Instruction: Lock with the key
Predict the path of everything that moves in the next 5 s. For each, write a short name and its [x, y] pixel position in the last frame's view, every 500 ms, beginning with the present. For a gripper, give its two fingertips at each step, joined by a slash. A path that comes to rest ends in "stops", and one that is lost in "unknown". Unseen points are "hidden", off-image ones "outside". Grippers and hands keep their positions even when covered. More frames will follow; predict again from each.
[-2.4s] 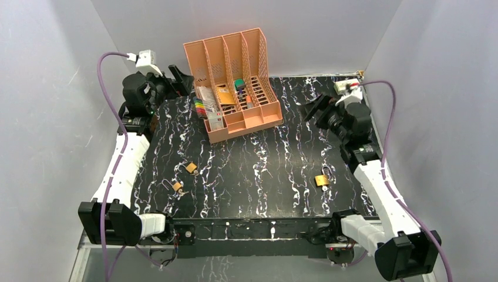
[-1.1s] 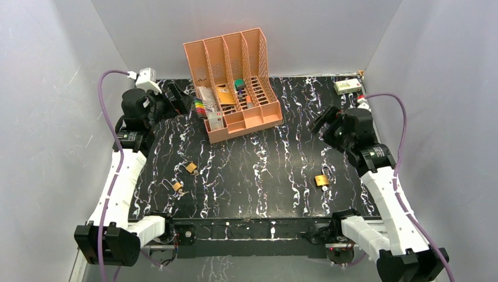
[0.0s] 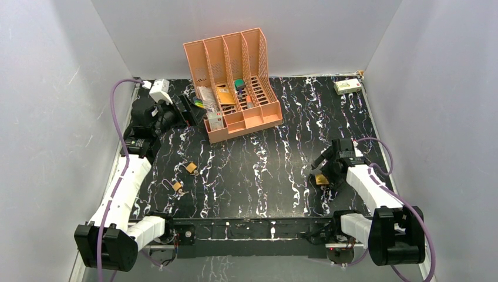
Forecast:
large brass padlock: [323, 178] [317, 175] [303, 165] [303, 164] [303, 164] [302, 164] [302, 164] [295, 165] [288, 164] [281, 160] [275, 156]
robot's left gripper: [188, 113]/[206, 110] [188, 113]/[207, 110] [188, 113]/[207, 111] [188, 113]/[207, 111] [188, 113]/[207, 111] [190, 113]/[209, 111] [208, 110]/[220, 117] [206, 90]/[219, 105] [183, 58]/[205, 59] [190, 62]/[208, 61] [216, 111]/[217, 125]
robot's right gripper: [314, 169]/[329, 184] [315, 172]/[322, 181] [301, 163]/[313, 171] [292, 158]/[311, 161] [296, 164]/[312, 167] [296, 164]/[309, 167] [294, 164]/[305, 166] [288, 162]/[299, 163] [281, 163]/[291, 164] [275, 161]/[284, 161] [270, 160]/[275, 157]

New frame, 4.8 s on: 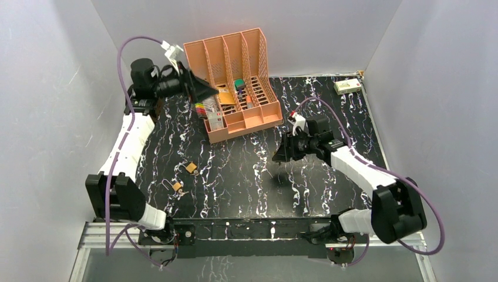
large brass padlock: [278, 157] [269, 155] [262, 155] [256, 155] [255, 154] [254, 154] [252, 137] [245, 122] [241, 119] stops
robot's left gripper: [209, 84]/[218, 90] [229, 122]/[229, 141] [250, 131]/[247, 153] [251, 136]/[244, 157] [250, 143]/[246, 153] [248, 146]/[248, 148] [247, 128]/[248, 129] [233, 113]/[233, 114] stops
robot's right gripper: [273, 158]/[280, 156] [267, 162]/[270, 158] [262, 164]/[259, 159] [258, 162]/[256, 158] [256, 161]/[254, 157] [255, 162]/[253, 158] [254, 140]/[261, 130] [254, 125]/[261, 110] [252, 125]/[257, 109] [246, 127]/[251, 111] [239, 132]/[240, 119]

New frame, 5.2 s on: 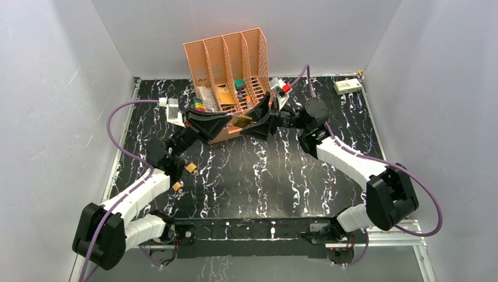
large brass padlock: [240, 121] [239, 122] [237, 126] [235, 130] [237, 132] [239, 131] [242, 126] [244, 133] [245, 138] stops
robot's left gripper: [231, 114]/[231, 114] [232, 114]/[233, 118] [239, 118]/[239, 139] [242, 125]/[240, 139] [243, 127]/[243, 129] [244, 123]/[241, 145] [225, 116]/[226, 138] [228, 127]/[228, 141] [229, 135]/[228, 142] [232, 140]/[231, 144] [232, 144]/[232, 145]
robot's right gripper: [239, 130]/[239, 119] [237, 128]/[237, 126] [237, 131]/[236, 128] [235, 137]/[234, 134] [236, 138]/[235, 135] [237, 137]/[236, 135] [243, 134]/[242, 131] [246, 141]/[246, 138] [247, 145]/[246, 142] stops

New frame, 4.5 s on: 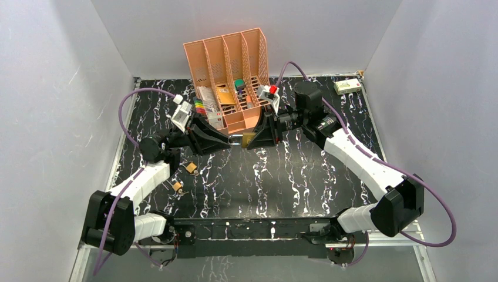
large brass padlock: [244, 139] [244, 140] [246, 140] [247, 138] [247, 138] [247, 135] [246, 133] [246, 131] [245, 130] [240, 129] [236, 130]
robot's left gripper: [232, 140]/[231, 144] [232, 143]/[232, 144] [237, 143]/[236, 144] [238, 142]/[238, 143] stops
robot's right gripper: [246, 146]/[245, 143] [246, 147]/[245, 144] [248, 145]/[247, 143] [248, 144]/[247, 141] [247, 144]/[246, 141] [245, 142]/[245, 139] [245, 140]/[244, 138] [244, 136]/[244, 133] [244, 135]/[244, 132] [243, 135]/[243, 132] [233, 134]/[233, 131]

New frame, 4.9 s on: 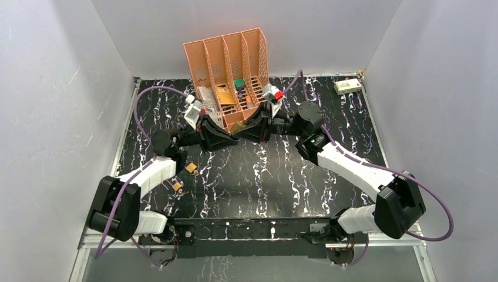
robot's left gripper: [239, 140]/[239, 141] [234, 140]/[234, 141] [231, 139]/[231, 140] [229, 138]/[229, 138] [227, 134]/[227, 135] [227, 133]/[227, 134] [229, 133]/[229, 133] [229, 131]/[229, 132] [230, 130]/[230, 131] stops
robot's right gripper: [231, 135]/[232, 132] [228, 136]/[229, 132] [229, 138]/[229, 135] [230, 140]/[230, 137] [232, 148]/[233, 145] [232, 149]/[232, 146] [235, 146]/[235, 143] [236, 144]/[236, 140] [238, 141]/[238, 138] [238, 137]/[239, 134] [239, 135]/[239, 132]

